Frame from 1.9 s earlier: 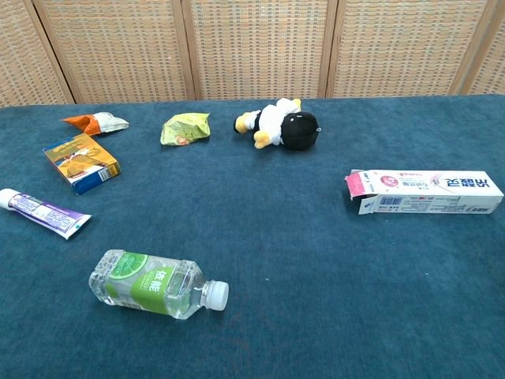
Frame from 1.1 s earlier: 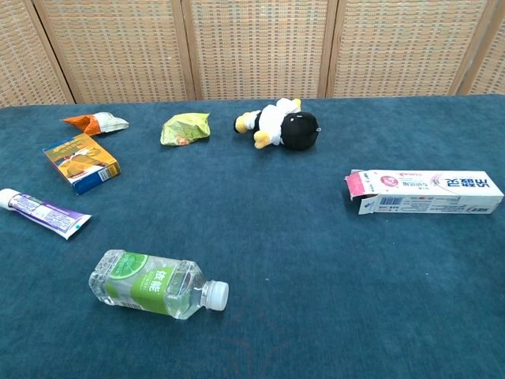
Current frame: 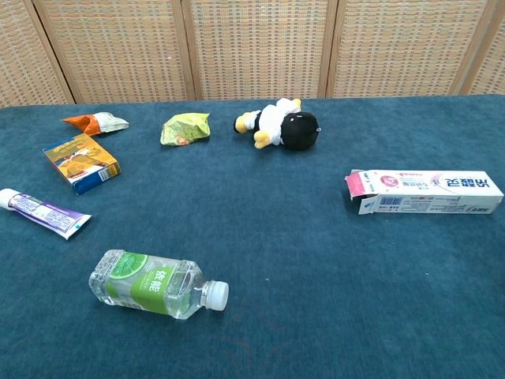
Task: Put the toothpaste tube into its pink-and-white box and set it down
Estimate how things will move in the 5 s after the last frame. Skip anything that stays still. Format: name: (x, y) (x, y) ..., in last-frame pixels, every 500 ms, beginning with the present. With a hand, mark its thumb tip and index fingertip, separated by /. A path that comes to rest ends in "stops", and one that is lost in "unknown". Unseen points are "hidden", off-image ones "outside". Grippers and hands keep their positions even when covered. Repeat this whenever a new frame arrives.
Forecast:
purple toothpaste tube: (43, 212) (43, 212) (43, 212) (43, 212) (43, 212) (44, 214) (43, 209) (38, 174) (21, 140) (25, 130) (28, 127)
left robot hand: outside outside outside (0, 213)/(25, 186) (3, 217)/(32, 190) (13, 224)/(36, 198) (20, 218)/(26, 198) (9, 178)/(9, 158) (0, 142)/(0, 118) outside outside
right robot hand: outside outside outside outside outside outside outside outside (503, 217)/(488, 141) (443, 203)/(406, 121) (439, 197)/(408, 129)

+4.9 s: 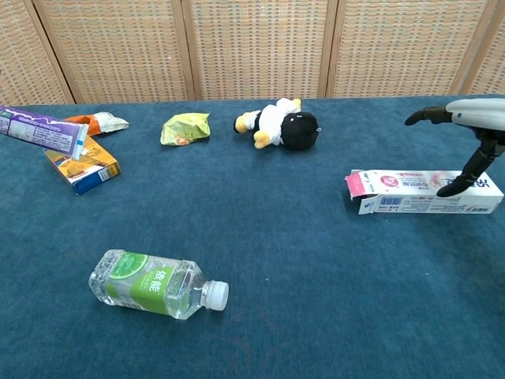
purple toothpaste tube: (27, 127) (31, 128) (36, 131) (35, 135) (34, 119) (48, 102) (83, 96) (122, 104) (150, 96) (162, 97) (174, 96)
pink-and-white toothpaste box: (426, 192) (426, 192) (426, 194) (422, 195) (400, 167) (384, 150) (370, 150) (352, 145) (332, 143) (324, 142) (325, 143)
left robot hand: outside outside (1, 133)/(0, 109) (1, 138)/(0, 113) (0, 121)/(0, 96) (17, 108)/(11, 81) (58, 106)/(51, 76) (98, 116)/(92, 85) (126, 108)/(119, 75) (137, 110)/(131, 75) (150, 109)/(144, 74)
right robot hand: (437, 194)/(406, 124) (446, 206)/(419, 148) (443, 215)/(425, 167) (424, 215)/(419, 174) (400, 192)/(399, 147) (386, 182)/(384, 128) (373, 186)/(370, 127) (357, 181)/(355, 122) (339, 181)/(336, 120) (331, 178)/(330, 118) (331, 181)/(329, 121)

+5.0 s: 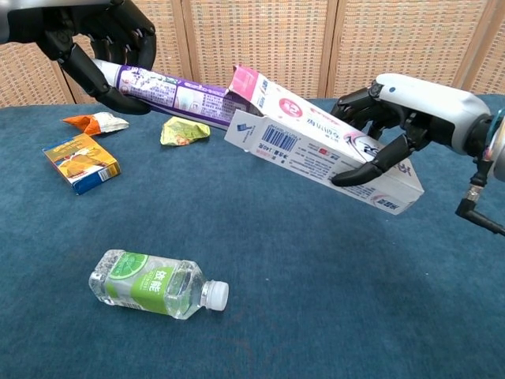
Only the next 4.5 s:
purple toothpaste tube: (174, 96) (196, 104) (222, 110) (243, 108) (257, 88) hidden hidden hidden hidden hidden
pink-and-white toothpaste box: (325, 143) (317, 141) (311, 137) (309, 129) (320, 111) (376, 100) (434, 124) (458, 178) (464, 222) (448, 246)
left robot hand: (150, 109)/(144, 74) (171, 118)/(165, 82) (191, 127)/(190, 87) (198, 135)/(224, 78) (192, 133)/(234, 51) (161, 92)/(196, 15) (112, 88)/(151, 7) (72, 124)/(113, 33) (56, 137)/(97, 45) (47, 140)/(87, 48)
right robot hand: (331, 181)/(329, 121) (325, 180)/(322, 117) (319, 175)/(315, 112) (318, 161)/(315, 102) (329, 139)/(330, 88) (379, 123)/(387, 86) (439, 145)/(447, 110) (476, 204)/(480, 161) (485, 249)/(488, 205) (482, 258)/(469, 207)

